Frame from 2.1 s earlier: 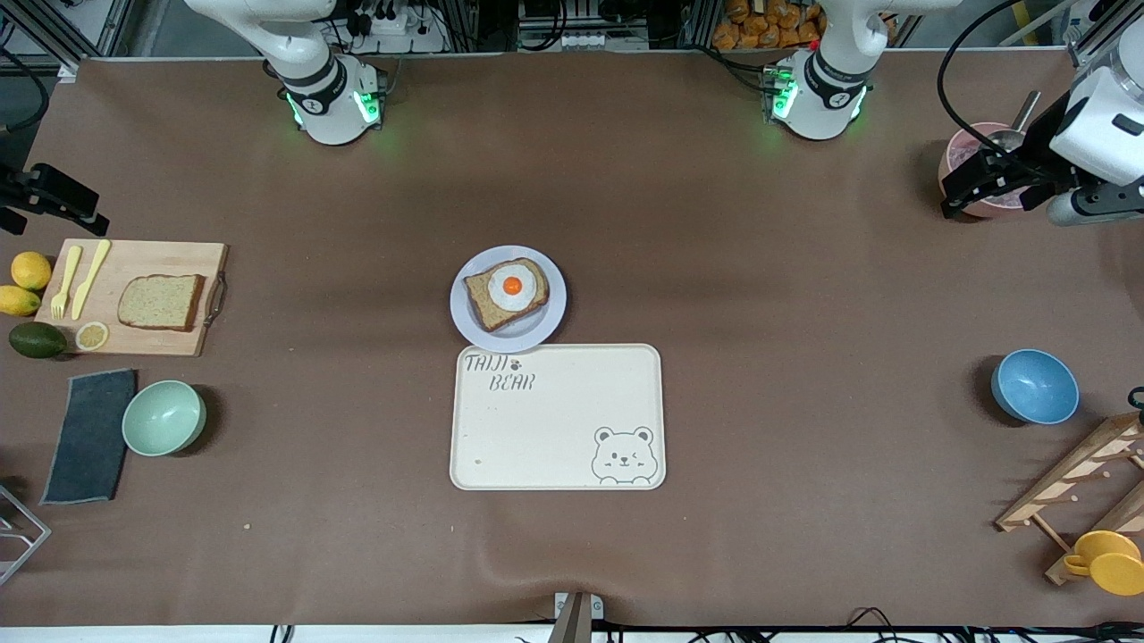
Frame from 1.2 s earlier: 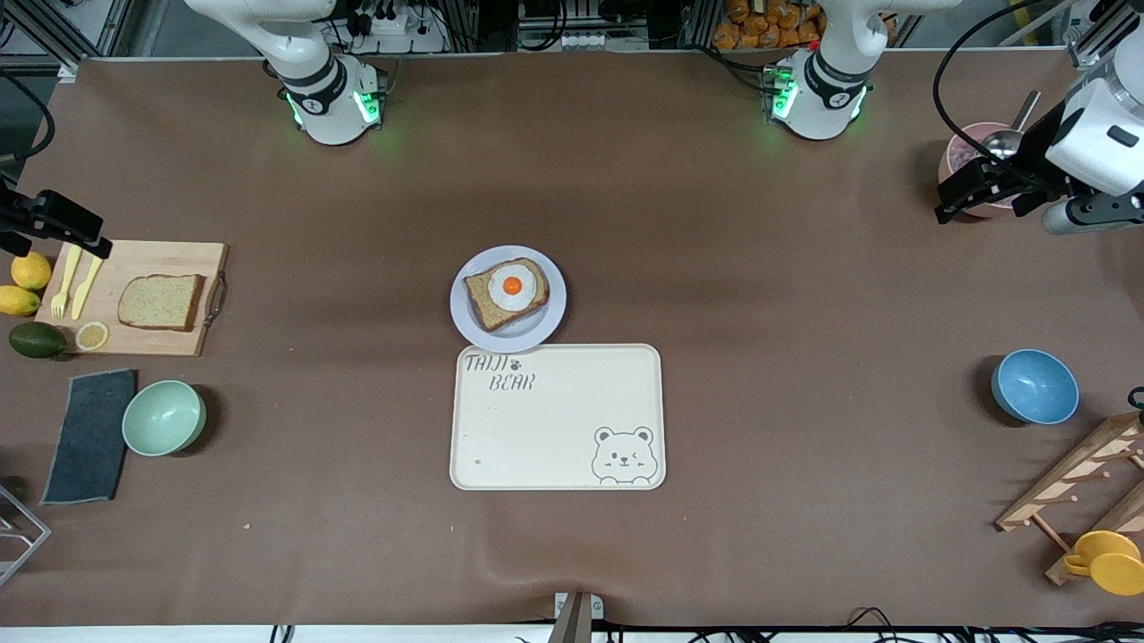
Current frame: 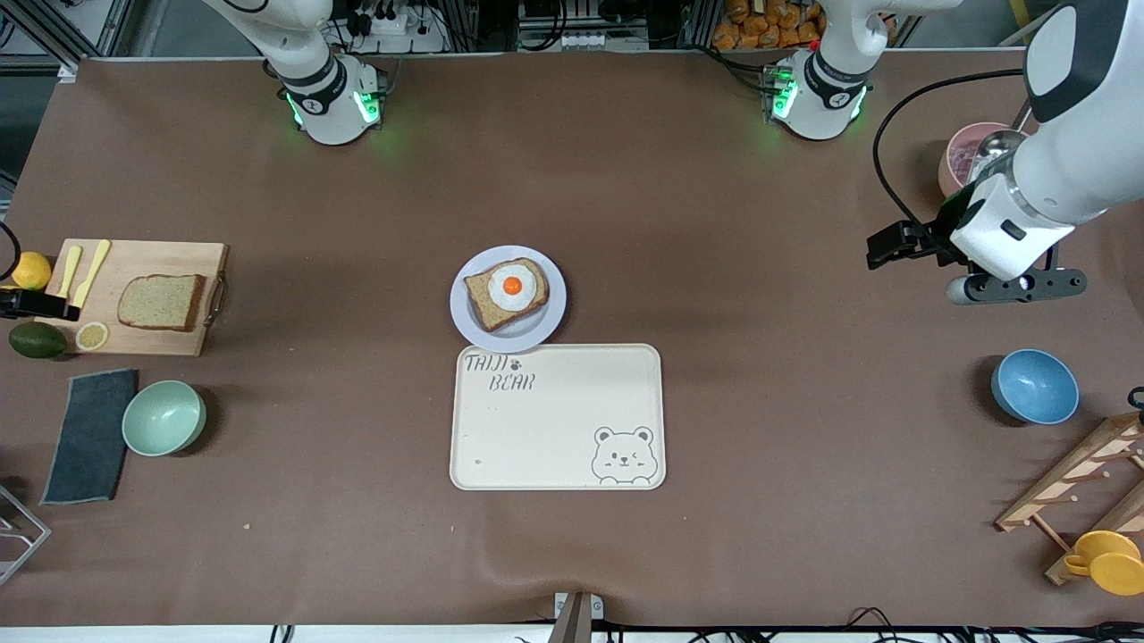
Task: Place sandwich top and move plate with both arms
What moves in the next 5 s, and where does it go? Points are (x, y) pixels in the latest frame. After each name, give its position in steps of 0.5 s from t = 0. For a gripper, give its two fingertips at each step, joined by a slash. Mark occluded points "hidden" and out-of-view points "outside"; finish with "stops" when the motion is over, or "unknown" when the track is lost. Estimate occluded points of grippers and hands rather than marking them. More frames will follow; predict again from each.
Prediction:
robot's left gripper: (872, 263)/(935, 260) (877, 264)/(940, 260) (864, 261)/(923, 258) (857, 260)/(912, 256) (848, 259)/(900, 257) (833, 258)/(882, 255) (823, 257)/(870, 257) (808, 257)/(851, 260) (784, 261)/(823, 268) (770, 266)/(805, 280) (740, 277)/(773, 292)
robot's right gripper: (19, 313)/(76, 315) (40, 292)/(86, 292) (73, 295)/(117, 293) (96, 296)/(138, 295) (94, 293)/(135, 293) (93, 297)/(134, 297) (98, 296)/(138, 296) (102, 294)/(141, 294) (127, 295)/(140, 295) (124, 291)/(126, 291) (108, 287)/(111, 287)

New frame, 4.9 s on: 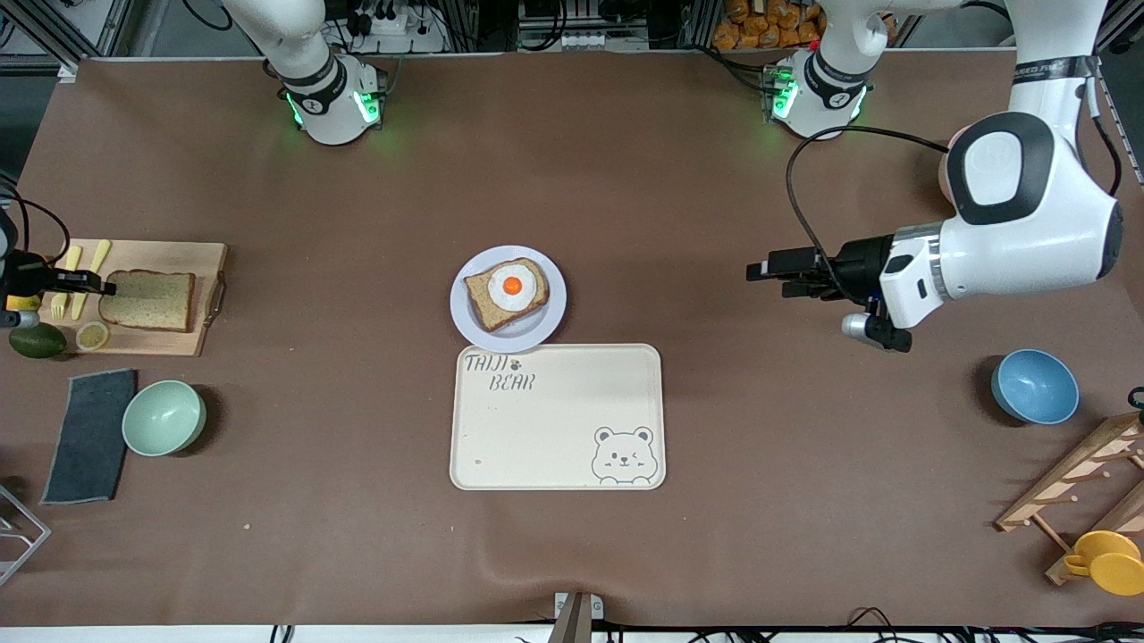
plain bread slice: (147, 300) (186, 294) (302, 312) (461, 296) (495, 283) (505, 276) stops
robot's left gripper: (748, 275)/(781, 290) (713, 284)/(743, 299) (696, 288)/(726, 300) (696, 294)/(724, 301) (688, 289)/(713, 290) (641, 289)/(666, 286) (622, 293)/(644, 297) (603, 296)/(620, 305) (579, 293)/(592, 303) (563, 293)/(575, 302) (555, 292)/(565, 300)
robot's right gripper: (110, 290)/(113, 289) (144, 291)/(146, 290) (263, 315)/(265, 314) (423, 299)/(425, 298) (469, 290)/(472, 288) (468, 285)/(471, 283) (451, 301)/(473, 281) (386, 337)/(421, 311) (235, 359)/(284, 336) (101, 284)/(161, 274) (22, 213)/(92, 214)

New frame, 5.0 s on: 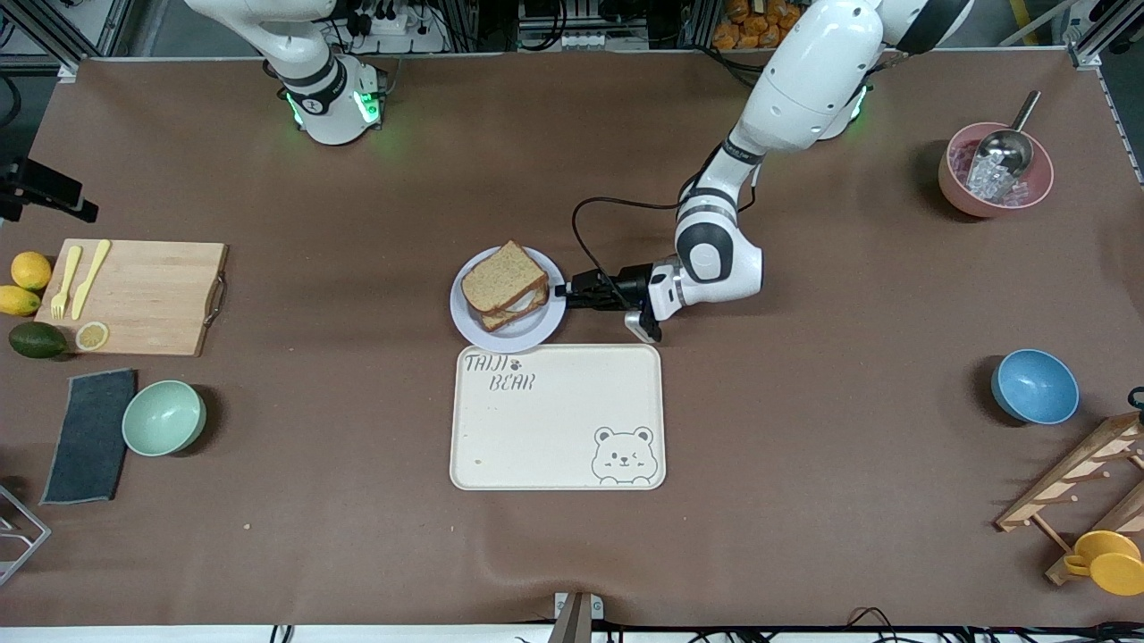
plain bread slice: (504, 279) (504, 279) (504, 279) (504, 279) (504, 279) (502, 279) (500, 280) (493, 278) (480, 272) (483, 278) (502, 298)
robot's left gripper: (555, 292)/(566, 300) (554, 300)/(563, 308) (551, 301)/(559, 307) (551, 302)/(557, 307) (546, 303)/(551, 307) (547, 304)/(550, 306) (548, 305)/(549, 306) (544, 305)/(545, 305) (529, 297)/(530, 298) (532, 303)/(532, 304) (558, 325)/(558, 326)
robot's right gripper: (25, 216)/(94, 216) (4, 209)/(79, 213) outside/(66, 228) outside/(62, 234) outside/(63, 235) outside/(62, 235) outside/(52, 235) outside/(43, 235) outside/(45, 235) outside/(39, 240) outside/(33, 241)

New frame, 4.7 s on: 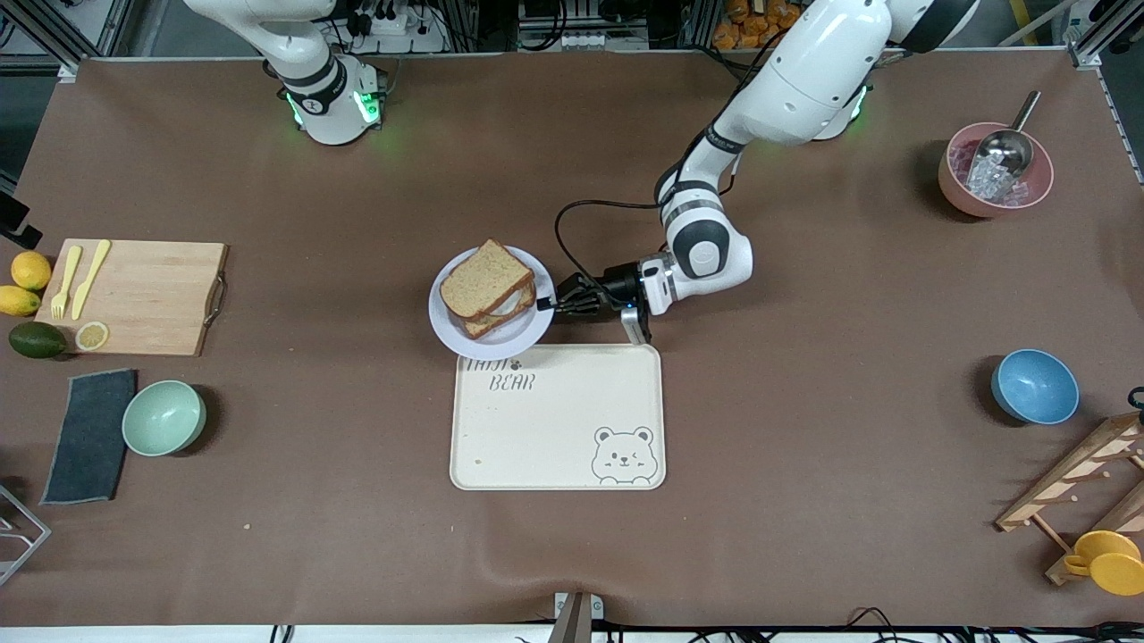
plain bread slice: (484, 280) (510, 307) (536, 333) (560, 360) (570, 384) (572, 396) stops
pale lavender plate: (492, 304) (518, 329) (544, 354) (569, 379) (579, 402) (583, 414) stops
toast with fried egg: (492, 296) (517, 323) (543, 349) (568, 376) (577, 400) (579, 412) stops
robot's left gripper: (538, 307)/(539, 308) (567, 334)/(568, 335) (600, 357)/(601, 357) (616, 370)/(617, 371) (625, 393)/(626, 393) (627, 405)/(628, 405) (627, 406)/(630, 409) (637, 412)/(638, 414) (656, 418)/(658, 420) (660, 410)/(661, 411) (694, 404)/(696, 405)
robot's right gripper: outside/(33, 242) outside/(35, 240) outside/(67, 227) (44, 194)/(115, 199) (16, 204)/(84, 213) outside/(64, 205) (10, 186)/(76, 197) (8, 175)/(74, 184) stops

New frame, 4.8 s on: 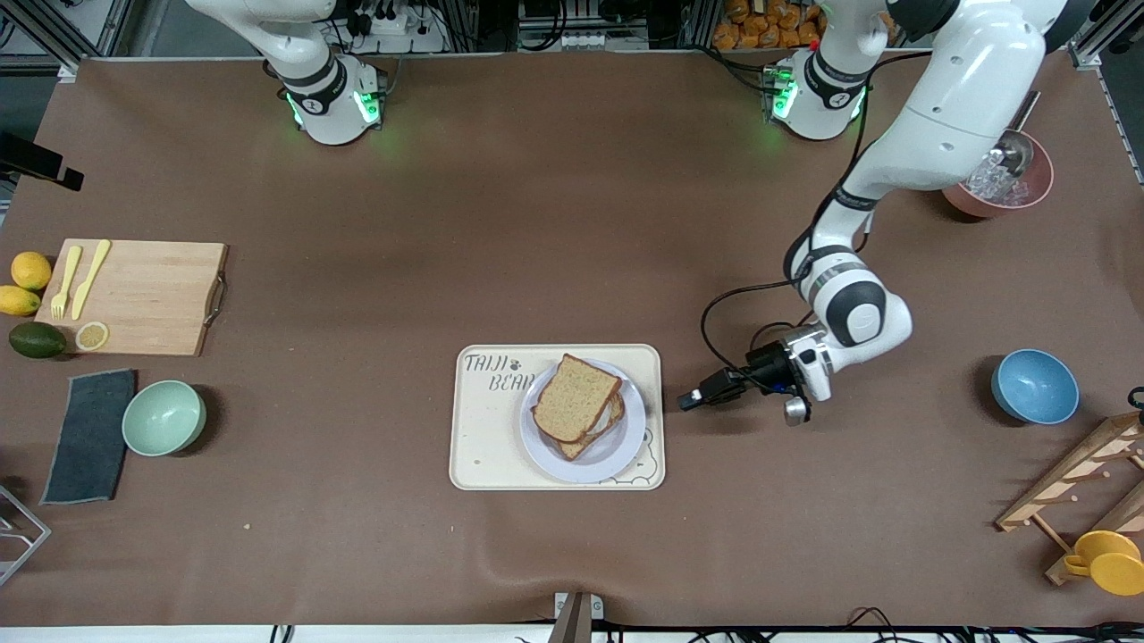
robot's left gripper: (681, 405)/(682, 407) (709, 398)/(711, 398) (759, 372)/(765, 372) (853, 314)/(880, 314) (928, 275)/(1002, 272) (962, 217)/(1046, 211) (947, 246)/(1021, 240) (948, 234)/(1021, 230) stops
robot's right gripper: (13, 173)/(79, 182) (15, 173)/(81, 182) (17, 172)/(83, 182) (20, 172)/(86, 181) (24, 168)/(90, 176) (36, 168)/(102, 175) (32, 178)/(99, 184) (23, 188)/(94, 190) (22, 190)/(92, 191) (16, 197)/(87, 199) (16, 197)/(88, 199)

